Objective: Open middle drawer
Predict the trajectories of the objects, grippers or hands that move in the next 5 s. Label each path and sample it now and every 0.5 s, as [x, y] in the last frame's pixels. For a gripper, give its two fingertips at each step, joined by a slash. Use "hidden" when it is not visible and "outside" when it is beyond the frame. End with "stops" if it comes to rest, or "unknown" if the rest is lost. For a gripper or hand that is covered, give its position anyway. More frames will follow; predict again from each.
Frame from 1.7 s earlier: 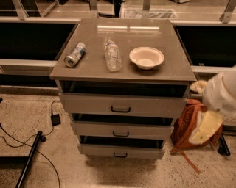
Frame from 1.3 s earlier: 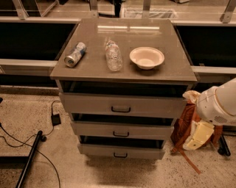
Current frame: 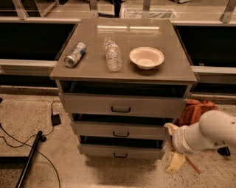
robot gripper: [164, 125]/[166, 171] [165, 122]/[165, 167] [161, 124]/[160, 168] [157, 126]/[156, 167] [156, 124]/[157, 163] [157, 123]/[158, 158] [156, 123]/[156, 152] [155, 123]/[154, 145] [153, 125]/[152, 142] [152, 129]/[152, 143] [152, 131]/[153, 149]

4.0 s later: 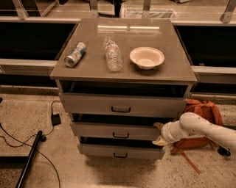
grey drawer with black handle: [122, 128] [121, 129] [121, 130] [121, 130] [121, 130] [121, 130] [121, 130] [121, 130] [121, 131] stops
robot gripper: [153, 125]/[152, 142] [152, 129]/[152, 143] [152, 131]/[153, 149] [154, 126]/[155, 157] [151, 121]/[154, 160] [148, 121]/[150, 157] [147, 125]/[147, 150] [147, 127]/[147, 147] [147, 130]/[146, 144] [147, 132]/[147, 142] [147, 132]/[147, 142]

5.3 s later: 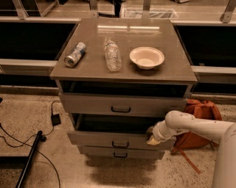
grey drawer with black handle: [121, 133] [121, 133] [121, 133] [121, 133] [121, 135] [121, 138] [121, 141] stops
robot gripper: [147, 132]/[147, 142] [147, 132]/[147, 145] [147, 129]/[147, 152] [147, 128]/[148, 156] [146, 135]/[147, 155] [145, 142]/[146, 155] [145, 148]/[146, 155] [140, 147]/[143, 161] [134, 135]/[140, 161] [139, 135]/[142, 145] [147, 134]/[147, 137]

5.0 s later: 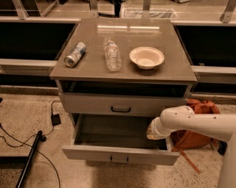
grey drawer with black handle: [121, 141] [121, 141] [121, 141] [120, 143] [120, 145] [120, 148] [120, 151] stops
robot gripper: [147, 134]/[147, 137] [150, 140]/[150, 143] [150, 146]/[150, 149] [149, 149]/[149, 153] [147, 152]/[147, 156] [144, 158]/[145, 161] [142, 163]/[143, 166] [137, 163]/[139, 168] [131, 161]/[134, 166] [131, 155]/[136, 171] [130, 142]/[143, 183]

